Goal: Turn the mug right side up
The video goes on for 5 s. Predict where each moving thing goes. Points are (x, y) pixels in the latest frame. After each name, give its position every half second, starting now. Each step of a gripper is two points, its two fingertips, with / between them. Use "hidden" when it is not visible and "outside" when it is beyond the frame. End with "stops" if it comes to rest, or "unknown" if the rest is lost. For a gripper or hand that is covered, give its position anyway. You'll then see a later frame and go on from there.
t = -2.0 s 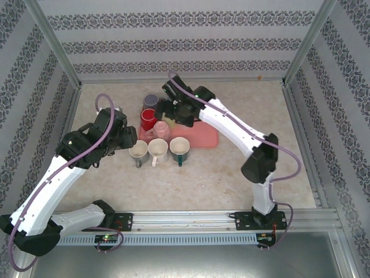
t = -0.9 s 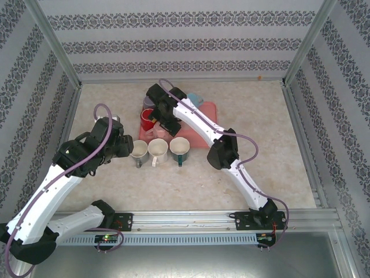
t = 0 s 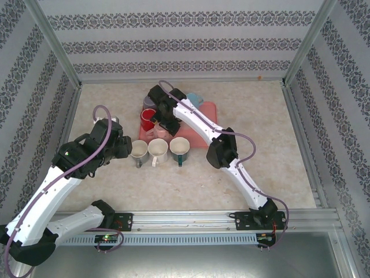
pink mug with angular handle: (160, 131) (164, 118) (167, 105) (174, 87) (186, 79) (190, 84) (191, 89) (190, 99) (196, 116) (206, 140) (202, 146)
robot's left gripper: (115, 144)/(127, 143) (113, 139)/(125, 138) (118, 130)/(129, 128) (148, 118)/(156, 113) (170, 105)/(172, 96) (172, 103)/(172, 94) (178, 100)/(178, 98) (178, 105)/(178, 103) (191, 136)/(194, 137) (199, 150)/(202, 151) (196, 155)/(199, 156)
robot's right gripper: (159, 124)/(170, 132) (158, 105)/(172, 114) (164, 95)/(179, 103) (186, 78)/(196, 83) (195, 81)/(203, 79) (195, 88)/(202, 85) (196, 95)/(204, 90) (203, 97)/(216, 89) (233, 85)/(254, 85) (243, 92)/(266, 95) (239, 97)/(261, 103)

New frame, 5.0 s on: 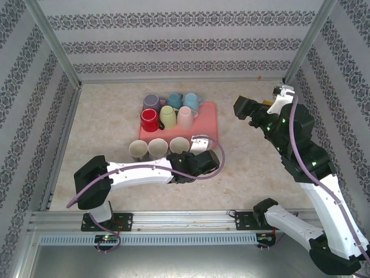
robot's left gripper: (197, 154)/(200, 155) (197, 156)/(201, 157) (197, 155)/(200, 156) (194, 155)/(200, 157) (193, 153)/(202, 155) (191, 143)/(205, 147) (156, 124)/(170, 126) (135, 132)/(147, 130) (131, 136)/(144, 134) (130, 138)/(143, 137) (130, 140)/(143, 139)
robot's right gripper: (240, 97)/(262, 102) (238, 99)/(260, 104) (236, 102)/(258, 107) (235, 101)/(256, 107) (235, 102)/(256, 107) (232, 104)/(253, 108) (215, 106)/(234, 106) (190, 110)/(212, 106) (179, 108)/(197, 102) (180, 111)/(194, 106) (177, 113)/(191, 109)

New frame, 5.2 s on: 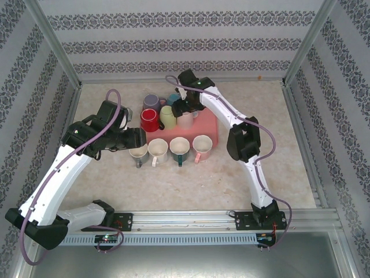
pale pink mug: (186, 119) (184, 124) (185, 124) (186, 123) (186, 119) (186, 106) (186, 94) (188, 92) (191, 95) (191, 99) (191, 100)
robot's left gripper: (130, 141)/(143, 139) (130, 141)/(144, 140) (131, 144)/(144, 142) (131, 145)/(144, 143) (129, 144)/(142, 143) (124, 139)/(137, 138) (142, 126)/(152, 126) (170, 107)/(174, 111) (177, 108)/(178, 111) (186, 115)/(187, 117) (188, 116)/(188, 117)
robot's right gripper: (177, 114)/(191, 110) (177, 122)/(191, 116) (177, 120)/(193, 112) (179, 124)/(191, 118) (181, 117)/(191, 113) (182, 89)/(195, 89) (188, 84)/(196, 95) (191, 81)/(192, 96) (195, 85)/(195, 101) (196, 88)/(195, 104) (195, 91)/(193, 106)

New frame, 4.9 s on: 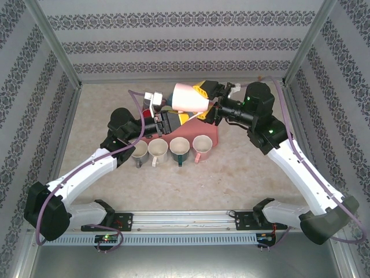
pale pink mug: (190, 100) (192, 103) (196, 112) (212, 127) (228, 142) (228, 146) (225, 148) stops
robot's left gripper: (188, 116)/(188, 117) (187, 117)/(188, 118) (190, 132)/(192, 134) (217, 149)/(220, 151) (225, 153)/(228, 155) (221, 160)/(224, 161) (219, 163)/(222, 164) (216, 159)/(222, 160) (215, 154)/(224, 156) (206, 139)/(217, 142) (145, 127)/(156, 127)
robot's right gripper: (194, 90)/(193, 105) (203, 86)/(200, 108) (237, 95)/(247, 113) (274, 104)/(293, 121) (273, 121)/(292, 139) (269, 126)/(288, 143) (264, 127)/(282, 143) (260, 127)/(278, 142) (257, 128)/(275, 142) (247, 123)/(264, 133) (200, 122)/(222, 119)

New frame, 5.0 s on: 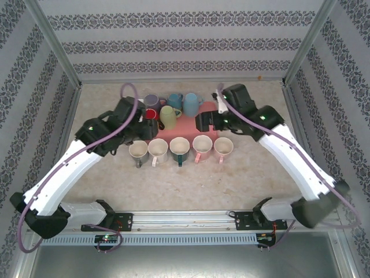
light blue mug: (192, 104) (192, 104) (192, 106) (191, 111) (191, 118) (191, 119) (193, 119) (201, 98) (199, 91) (192, 98) (194, 97)
robot's left gripper: (145, 127)/(155, 127) (138, 133)/(148, 133) (139, 136)/(149, 136) (141, 136)/(151, 136) (143, 137)/(152, 137) (143, 137)/(152, 137) (142, 138)/(152, 138) (141, 136)/(151, 136) (156, 128)/(168, 126) (182, 114)/(186, 113) (193, 111)/(193, 111)
robot's right gripper: (200, 122)/(221, 119) (184, 91)/(202, 86) (176, 94)/(192, 93) (179, 102)/(195, 100) (181, 118)/(197, 111) (183, 118)/(198, 110) (185, 118)/(196, 113) (198, 92)/(211, 93) (193, 77)/(201, 89) (199, 85)/(201, 100) (199, 85)/(198, 101)

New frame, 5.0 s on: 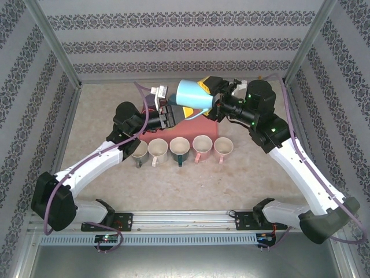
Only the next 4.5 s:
light blue mug: (194, 97) (195, 98) (175, 104) (157, 149) (158, 170) (149, 175) (138, 180) (132, 183) stops
robot's left gripper: (192, 111)/(192, 111) (192, 113)/(192, 113) (171, 118)/(173, 119) (148, 161)/(151, 163) (150, 181)/(153, 183) (139, 188)/(142, 189) (131, 193)/(134, 194) (127, 196)/(133, 196) (127, 194)/(138, 195) (115, 187)/(129, 187)
robot's right gripper: (199, 85)/(198, 101) (200, 81)/(199, 103) (216, 91)/(221, 110) (209, 102)/(223, 114) (207, 112)/(224, 120) (206, 119)/(224, 127) (205, 122)/(224, 129) (205, 124)/(224, 131) (204, 125)/(223, 130) (199, 127)/(218, 129)

